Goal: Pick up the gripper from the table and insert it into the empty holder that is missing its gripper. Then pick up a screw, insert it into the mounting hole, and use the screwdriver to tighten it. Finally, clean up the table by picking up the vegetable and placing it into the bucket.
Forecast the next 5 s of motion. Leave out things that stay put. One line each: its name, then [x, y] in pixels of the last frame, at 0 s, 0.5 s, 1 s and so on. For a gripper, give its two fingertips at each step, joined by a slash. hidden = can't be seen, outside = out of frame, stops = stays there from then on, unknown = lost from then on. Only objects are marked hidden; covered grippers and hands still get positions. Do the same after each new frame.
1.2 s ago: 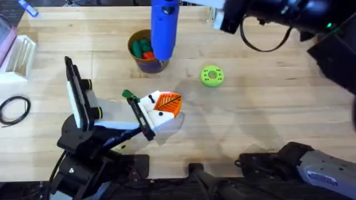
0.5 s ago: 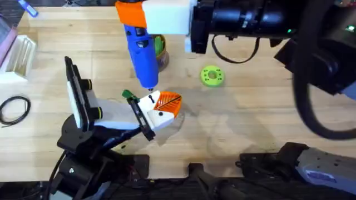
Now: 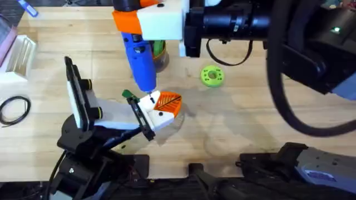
blue electric screwdriver: [134, 34] [134, 36] [135, 40] [129, 44] [137, 30] [133, 44] [132, 46] [133, 45] [135, 48] [137, 50] [140, 40]
right gripper: [113, 14]/[119, 6] [113, 15]/[119, 7] [114, 25]/[120, 17] [108, 34]/[114, 25] [116, 21]/[122, 8] [114, 42]/[119, 28] [115, 47]/[120, 32] [116, 46]/[121, 32] [118, 48]/[123, 33] [121, 50]/[126, 35] [123, 33]/[128, 21]

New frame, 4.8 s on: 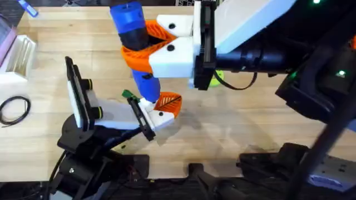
blue electric screwdriver: [137, 51] [144, 22] [212, 21] [251, 59] [247, 55] [244, 52] stops
green toy vegetable: [135, 99] [135, 99] [135, 99] [135, 99] [135, 99] [135, 99] [135, 99] [135, 99] [136, 80] [139, 57] [141, 38]
small black screw: hidden [152, 98] [152, 98] [152, 98] [145, 89] [128, 81] hidden hidden hidden hidden [112, 98]
left gripper: [181, 96]/[182, 97] [180, 94]/[181, 96] [180, 94]/[181, 96] [180, 94]/[181, 96] [173, 86]/[185, 99] [157, 76]/[180, 92] [138, 72]/[141, 95] [143, 81]/[125, 106] [144, 65]/[125, 86] [143, 42]/[127, 59] [143, 24]/[128, 37]
right gripper: [122, 51]/[126, 36] [125, 8]/[131, 0] [200, 20]/[205, 13] [250, 63]/[250, 52] [245, 64]/[248, 47] [240, 65]/[247, 41] [237, 65]/[246, 38] stops

